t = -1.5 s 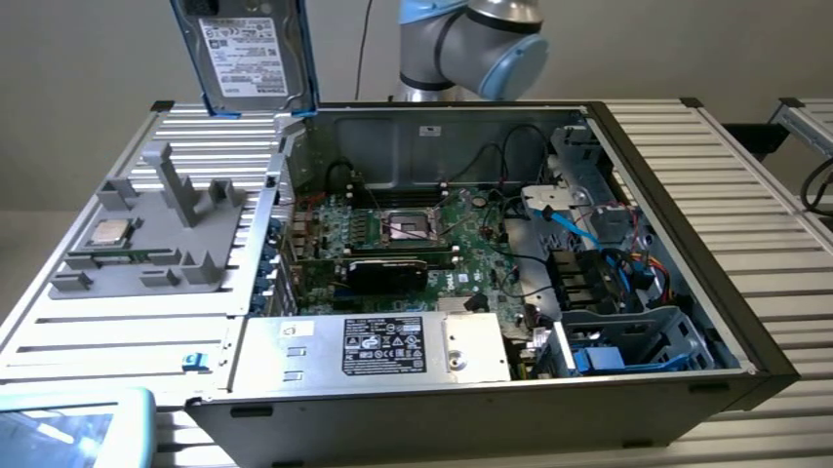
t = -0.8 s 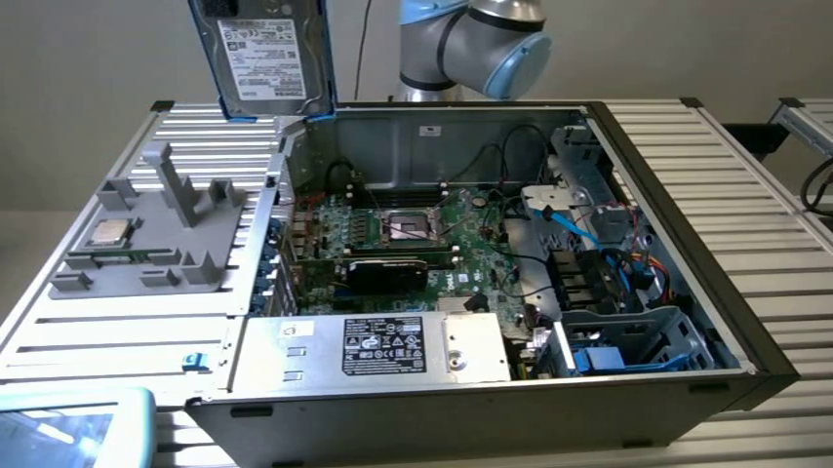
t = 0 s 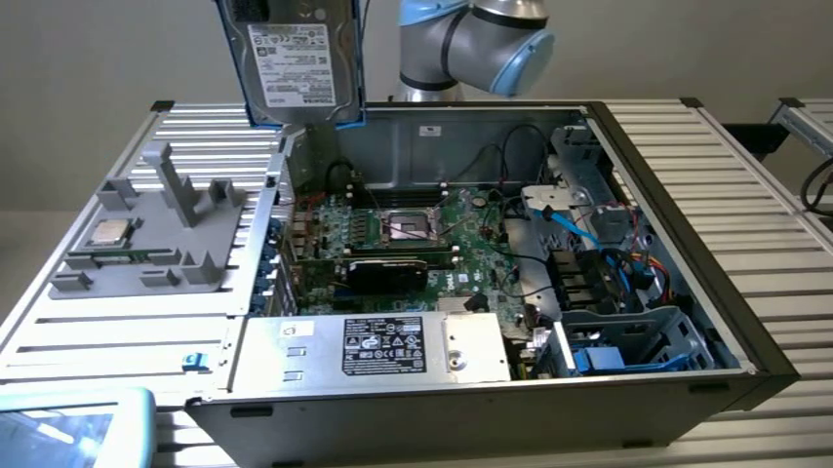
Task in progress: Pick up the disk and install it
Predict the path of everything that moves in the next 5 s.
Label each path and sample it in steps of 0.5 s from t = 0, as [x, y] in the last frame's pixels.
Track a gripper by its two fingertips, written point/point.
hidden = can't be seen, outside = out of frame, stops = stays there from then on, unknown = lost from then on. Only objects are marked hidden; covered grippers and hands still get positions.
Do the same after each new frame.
hard disk in blue caddy: [293, 47] [317, 49] [340, 52] [364, 55] [388, 57] [411, 60] [434, 62] [456, 65] [474, 69] [493, 74] [515, 80]
gripper: [261, 10]/[255, 23] [283, 13]/[278, 26] [307, 15]/[303, 29] [331, 17]/[329, 31] [358, 19]/[357, 34] [383, 21]/[383, 36] [404, 23]/[406, 38] [420, 26]/[422, 40] [436, 30]/[440, 45] [455, 33]/[461, 49] [476, 39]/[483, 56]

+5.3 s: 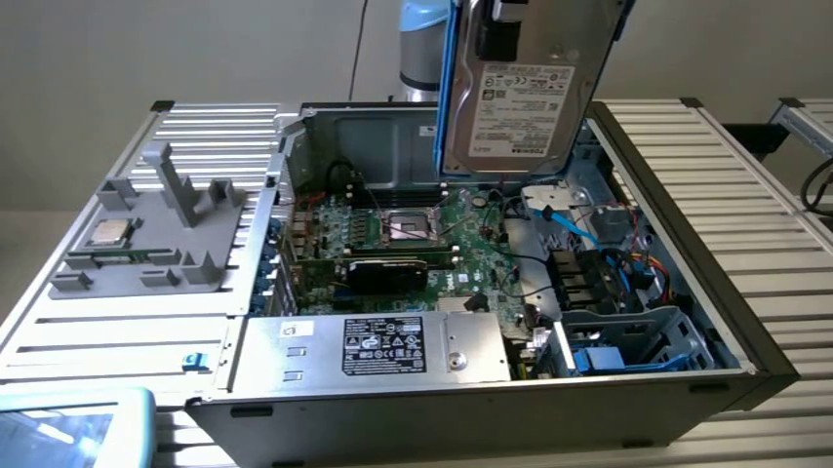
hard disk in blue caddy: [528, 83] [551, 89] [574, 95] [599, 105] [625, 114] [655, 125] [685, 136] [710, 144] [734, 151] [741, 154] [739, 156]
gripper: [487, 42]/[495, 59] [507, 46]/[517, 64] [532, 52]/[543, 71] [557, 61]/[571, 81] [585, 70]/[602, 91] [614, 80]/[634, 104] [647, 90]/[670, 115] [680, 96]/[706, 122] [699, 104]/[730, 129] [706, 106]/[738, 131] [705, 110]/[736, 135]

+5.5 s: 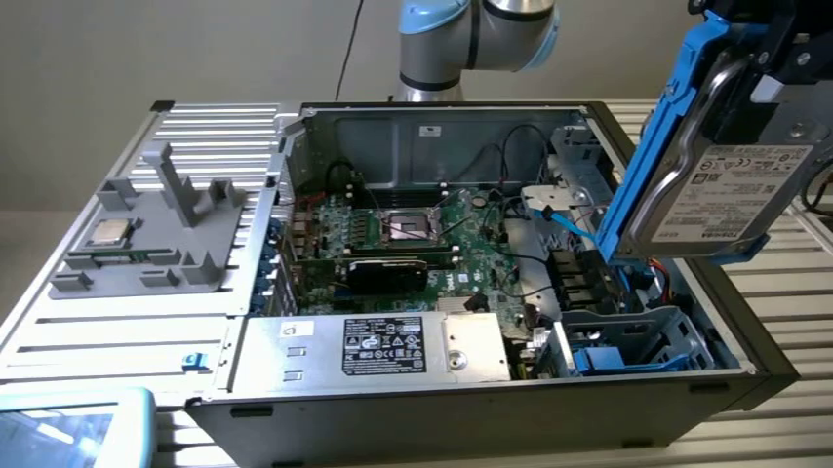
hard disk in blue caddy: [731, 157] [731, 157] [730, 157] [729, 161] [727, 166] [724, 171] [722, 175] [727, 180] [730, 183] [731, 188] [729, 195]
gripper: [698, 110]/[727, 135] [697, 109]/[726, 135] [697, 109]/[726, 135] [697, 110]/[725, 136] [691, 116]/[718, 142] [687, 121]/[712, 148] [693, 126]/[718, 154] [697, 131]/[723, 159] [699, 133]/[725, 162] [700, 138]/[726, 167] [700, 146]/[726, 176]

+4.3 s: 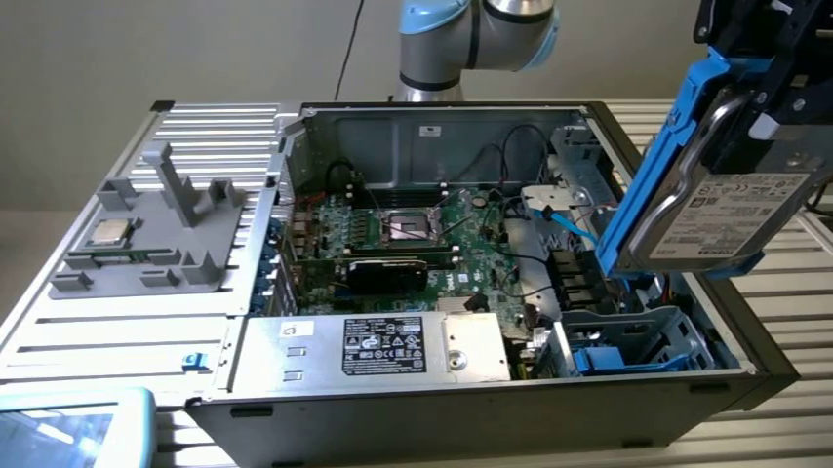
hard disk in blue caddy: [731, 185] [730, 192] [728, 197] [727, 200] [725, 202] [724, 204] [723, 205] [718, 210] [711, 218] [703, 226] [697, 233]
gripper: [699, 135]/[726, 164] [700, 143]/[726, 172] [699, 150]/[725, 180] [697, 154]/[722, 184] [697, 154]/[722, 184] [697, 154]/[722, 185] [696, 156]/[721, 186] [691, 163]/[715, 194] [684, 175]/[707, 205] [677, 186]/[699, 216] [672, 190]/[692, 220]

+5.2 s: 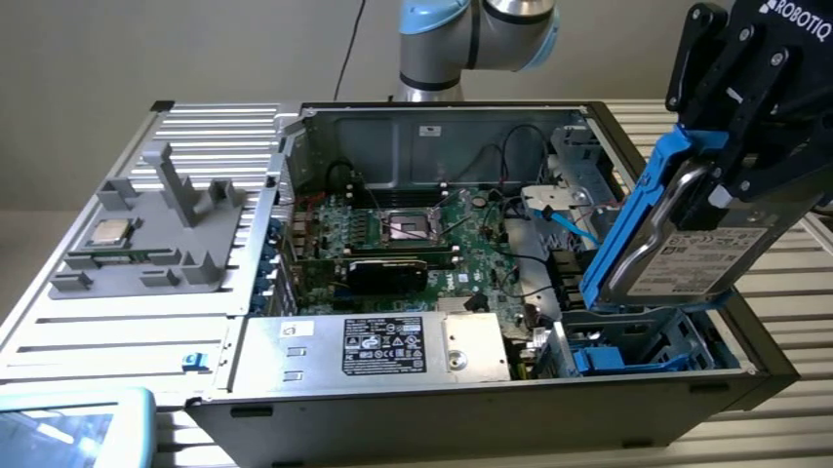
hard disk in blue caddy: [696, 233] [693, 238] [687, 245] [681, 254] [677, 257] [674, 260] [674, 262] [673, 265] [671, 269] [668, 272] [666, 275]
gripper: [672, 190]/[692, 220] [669, 194]/[689, 224] [663, 204]/[682, 234] [658, 213]/[676, 243] [655, 217]/[673, 248] [653, 220]/[671, 251] [652, 222]/[670, 253] [653, 225]/[670, 256] [650, 230]/[668, 261] [648, 234]/[665, 265] [645, 237]/[662, 268]

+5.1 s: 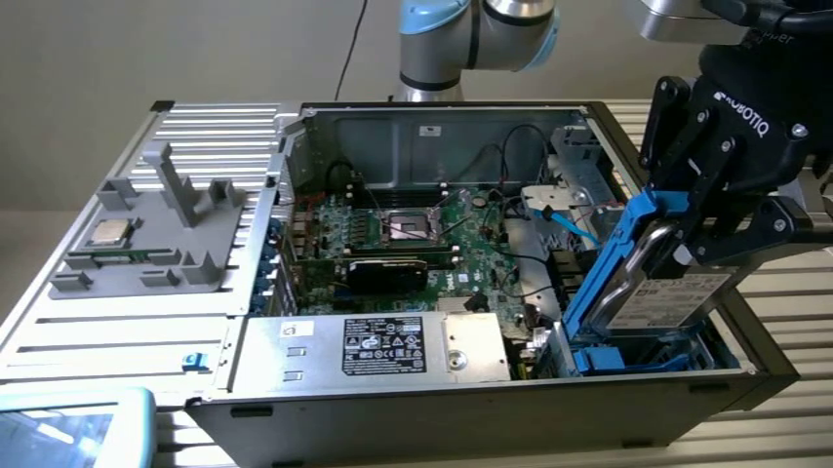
hard disk in blue caddy: [665, 276] [664, 277] [664, 279] [662, 281] [661, 283] [659, 284] [658, 286] [656, 288] stops
gripper: [645, 238]/[662, 269] [645, 240]/[662, 271] [644, 242]/[661, 273] [643, 244]/[660, 275] [641, 246]/[658, 278] [640, 248]/[656, 280] [638, 250]/[654, 282] [637, 252]/[653, 284] stops

